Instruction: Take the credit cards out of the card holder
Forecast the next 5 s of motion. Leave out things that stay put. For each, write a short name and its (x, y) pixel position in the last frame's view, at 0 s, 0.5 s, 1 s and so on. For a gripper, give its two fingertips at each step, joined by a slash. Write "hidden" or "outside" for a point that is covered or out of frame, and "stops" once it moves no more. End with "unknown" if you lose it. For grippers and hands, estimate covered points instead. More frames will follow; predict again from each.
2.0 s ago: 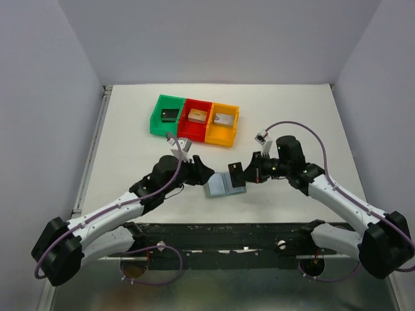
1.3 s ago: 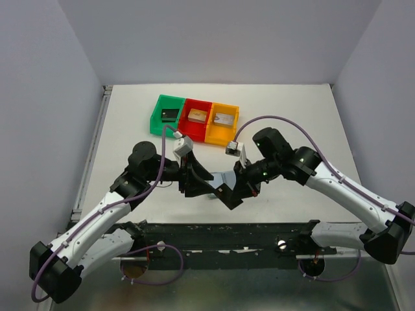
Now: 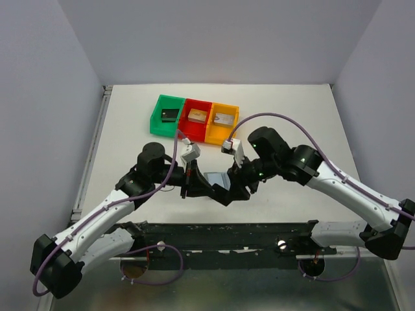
black credit card: (222, 195) (190, 170) (173, 157) (167, 152) stops
robot's left gripper: (215, 193)/(215, 193) (176, 160)/(176, 160) (166, 153)/(166, 153) (164, 150)/(164, 150) (161, 152)/(164, 150) (153, 150)/(158, 146) (141, 146)/(160, 138) (157, 157)/(172, 148) (179, 172)/(196, 167) (195, 180)/(211, 179) (210, 178)/(223, 179)
robot's right gripper: (228, 198)/(232, 188) (245, 173)/(255, 166) (236, 182)/(245, 177) (233, 183)/(242, 178) (233, 184)/(242, 178) (233, 184)/(242, 179) (239, 177)/(252, 173) (245, 174)/(257, 173) (247, 176)/(252, 175) (246, 175)/(246, 175) (242, 180)/(242, 180)

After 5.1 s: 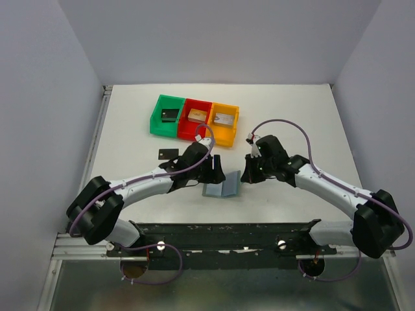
robot's left gripper: (213, 177)/(226, 178) (219, 179)/(233, 180) (221, 180)/(235, 182) stops

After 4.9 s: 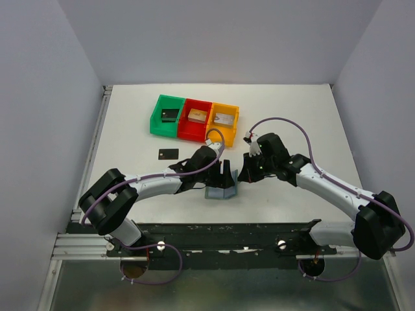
robot's left gripper: (221, 182)/(235, 184) (220, 183)/(233, 185) (218, 183)/(231, 185) (211, 180)/(225, 181) (215, 175)/(229, 177) (222, 183)/(235, 186) (218, 181)/(231, 183) (218, 184)/(231, 186) (219, 184)/(234, 187) stops

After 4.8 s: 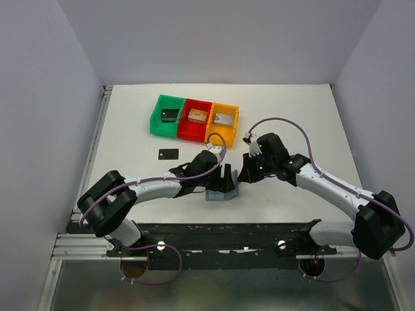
robot's left gripper: (220, 184)/(235, 187) (218, 184)/(233, 187) (213, 181)/(229, 184) (208, 179)/(224, 181) (216, 182)/(233, 186) (217, 183)/(233, 187) (215, 181)/(232, 185) (215, 183)/(231, 186) stops

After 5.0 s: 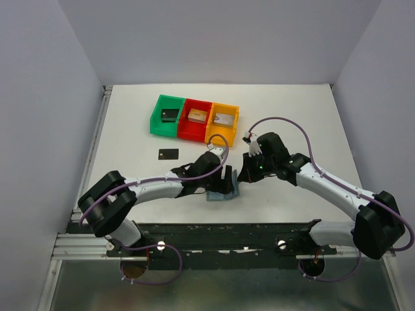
robot's left gripper: (217, 184)/(233, 188) (209, 181)/(227, 184) (207, 182)/(225, 185) (215, 181)/(233, 186) (216, 181)/(233, 185) (215, 182)/(232, 186) (215, 184)/(232, 188) (215, 184)/(233, 189) (214, 184)/(232, 189) (208, 181)/(226, 185) (197, 181)/(216, 182)

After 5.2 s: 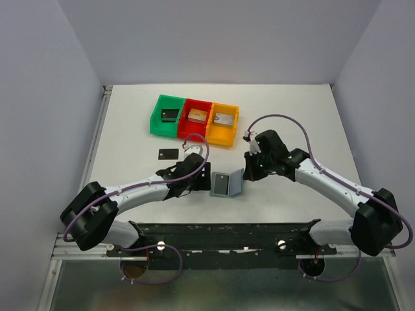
robot's left gripper: (192, 183)/(211, 183) (195, 178)/(212, 179) (214, 174)/(222, 175) (222, 177)/(227, 178) (217, 183)/(222, 183) (211, 185)/(216, 186) stops
robot's right gripper: (244, 177)/(244, 177) (247, 171)/(253, 169) (235, 179)/(237, 178) (234, 181)/(236, 181) (231, 183)/(236, 183) (228, 183)/(232, 183) stops

